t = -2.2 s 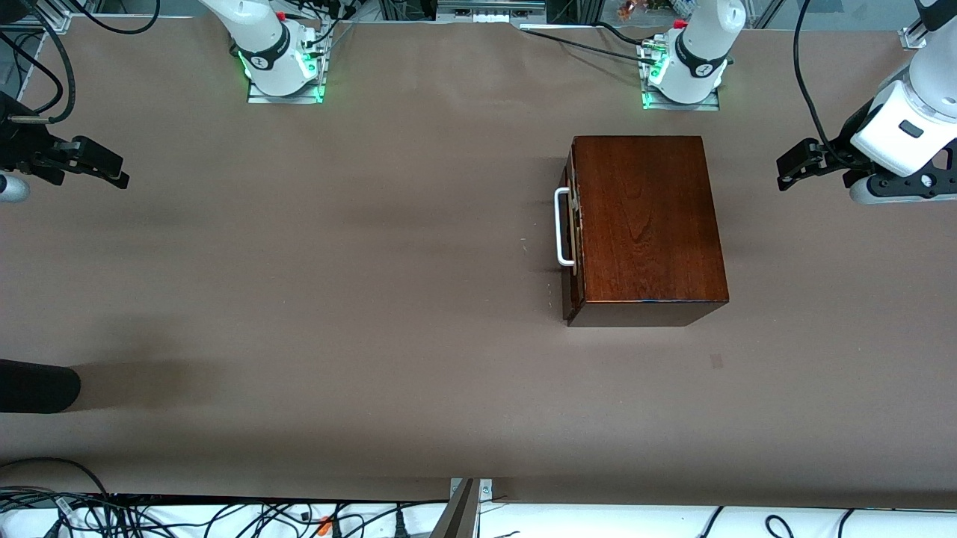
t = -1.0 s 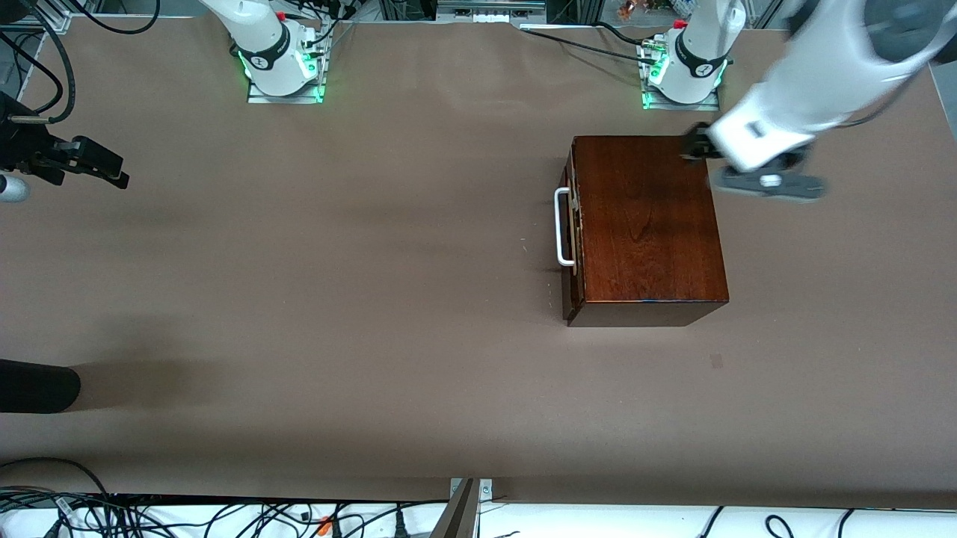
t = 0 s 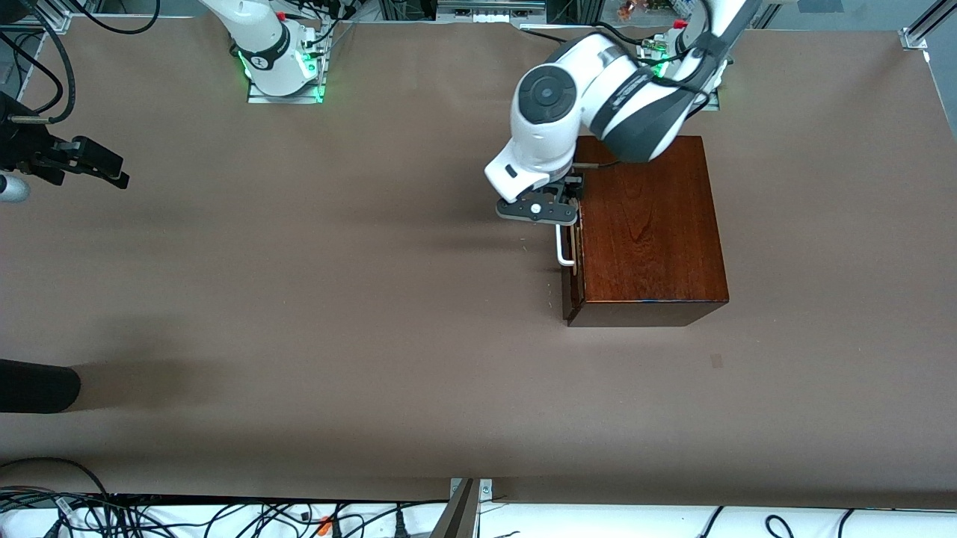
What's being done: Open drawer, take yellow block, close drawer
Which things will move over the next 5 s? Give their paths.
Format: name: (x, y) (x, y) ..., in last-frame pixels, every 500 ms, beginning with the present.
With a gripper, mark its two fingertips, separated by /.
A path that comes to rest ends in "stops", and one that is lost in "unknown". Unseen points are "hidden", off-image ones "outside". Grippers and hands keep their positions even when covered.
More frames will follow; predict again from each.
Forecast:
wooden drawer with white handle: (631, 230) (631, 230) (631, 230) (631, 230) (629, 230) (618, 230) (603, 230) (600, 230) stops
robot's left gripper: (516, 194)/(562, 200) (518, 203)/(560, 206) (520, 205)/(562, 208) (518, 207)/(559, 210) (517, 207)/(558, 211) (507, 209)/(548, 211) (487, 211)/(528, 213) (485, 213)/(526, 213) stops

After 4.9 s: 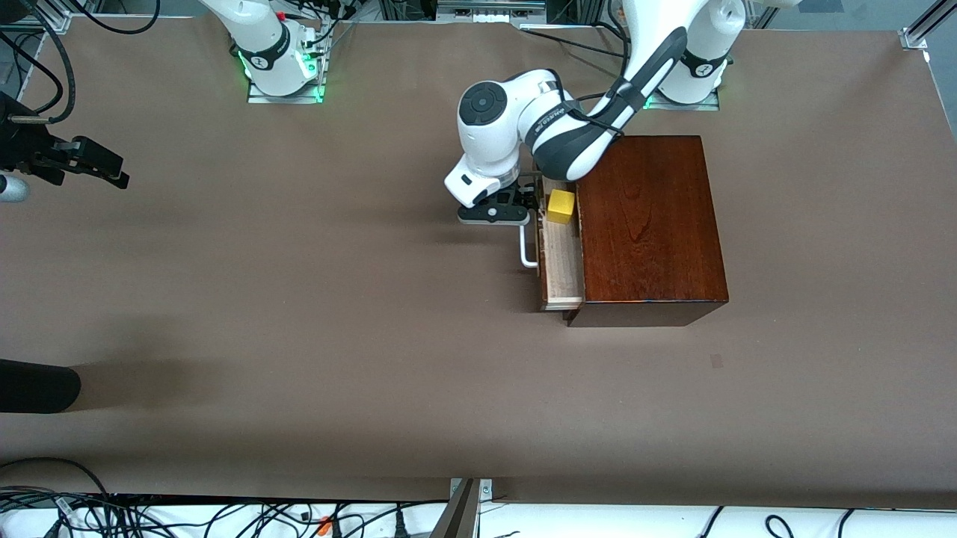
robot's left gripper: (482, 212)/(523, 213) (461, 207)/(502, 210) (468, 197)/(513, 199) (559, 198)/(614, 199) (688, 202)/(749, 207) (785, 198)/(850, 201) (804, 193)/(868, 196) (803, 187)/(867, 190) stops
robot's right gripper: (64, 180)/(123, 183) (64, 180)/(123, 183) (64, 180)/(123, 184) (79, 180)/(139, 181) (195, 146)/(249, 161) (362, 116)/(395, 152) (484, 122)/(493, 165) (540, 149)/(540, 193) (547, 174)/(542, 215) (542, 187)/(536, 226) (546, 187)/(542, 225)

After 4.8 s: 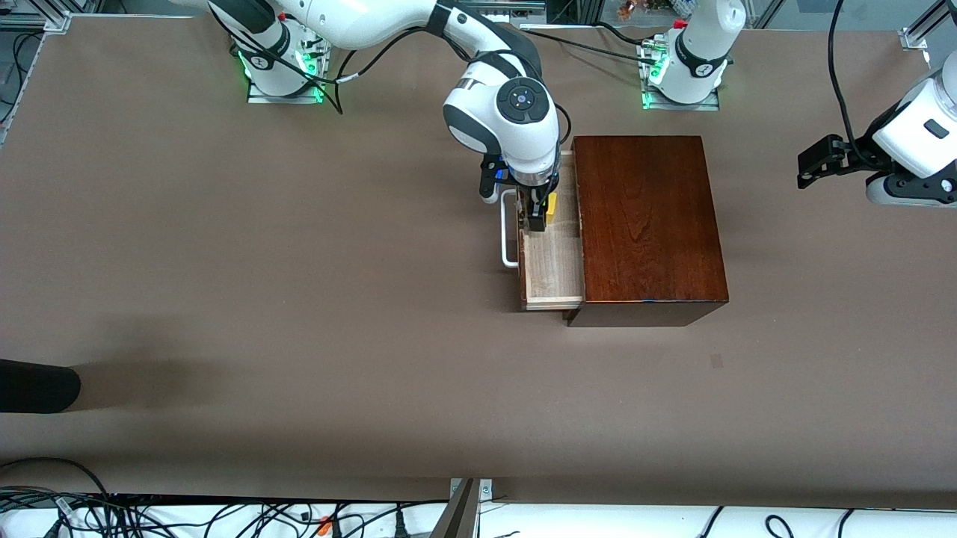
yellow block: (543, 206) (543, 206) (535, 209) (476, 232) (416, 256) (354, 294) (320, 317) (316, 329) stops
robot's left gripper: (802, 182)/(866, 186) (802, 181)/(866, 185) (802, 180)/(866, 184) (801, 180)/(865, 184) (798, 180)/(862, 184) (749, 159)/(806, 172) (636, 152)/(679, 185) (570, 165)/(592, 212) (516, 188)/(508, 233) (500, 200)/(492, 240) (499, 208)/(492, 247)
robot's right gripper: (545, 186)/(541, 225) (544, 196)/(542, 221) (543, 195)/(541, 218) (520, 180)/(520, 206) (407, 241)/(420, 266) (318, 293)/(340, 307) (307, 316)/(331, 320) (301, 328)/(324, 329) (304, 333)/(327, 332) (291, 338)/(332, 337) (245, 312)/(292, 313)

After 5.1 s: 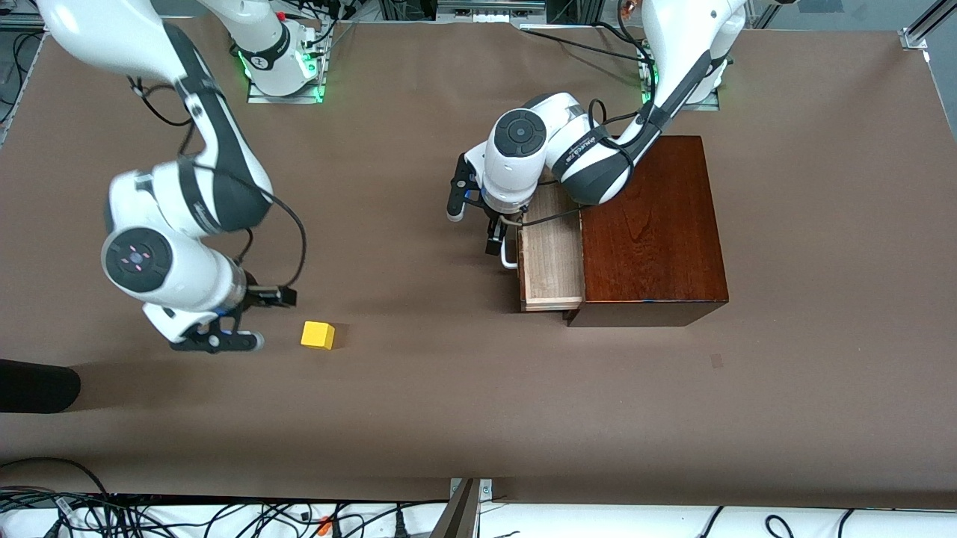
wooden drawer with white handle: (577, 230) (577, 230) (577, 230) (579, 230) (596, 230) (624, 230) stops
robot's left gripper: (500, 209)/(493, 248) (496, 212)/(488, 250) (487, 209)/(479, 247) (497, 210)/(490, 248) (514, 212)/(510, 251) (543, 224)/(542, 265) (545, 224)/(545, 265) (552, 220)/(552, 261) (552, 221)/(554, 263) (544, 183)/(570, 225) (646, 179)/(688, 213)
robot's right gripper: (237, 302)/(285, 304) (185, 252)/(240, 254) (128, 200)/(189, 204) (92, 172)/(154, 177) (58, 174)/(121, 177) (75, 176)/(133, 179) (78, 178)/(135, 181) (75, 180)/(133, 183) (66, 182)/(126, 186) (70, 184)/(130, 187) (73, 186)/(133, 188)

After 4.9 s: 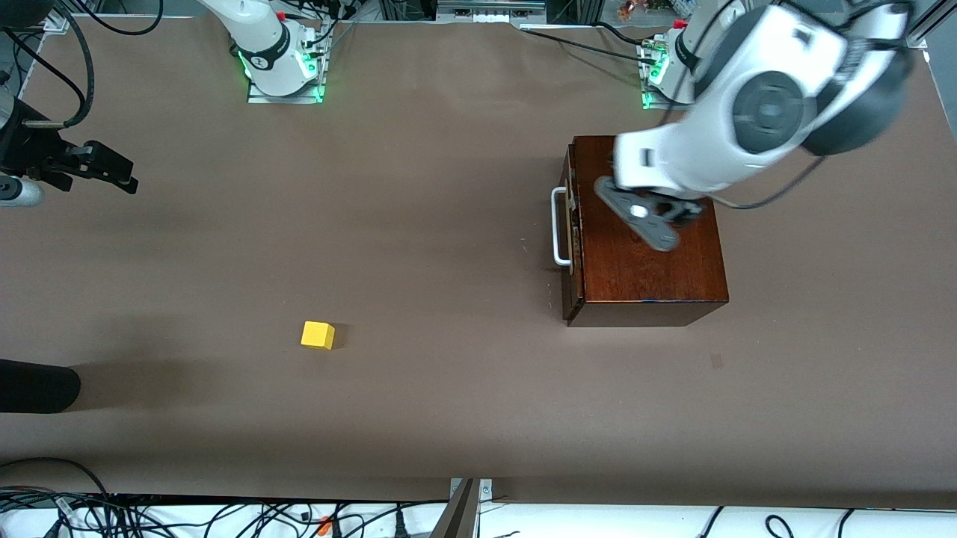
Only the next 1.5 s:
robot's left gripper: (619, 176)/(659, 213) (732, 187)/(786, 212) (797, 184)/(859, 190) (797, 181)/(860, 185)

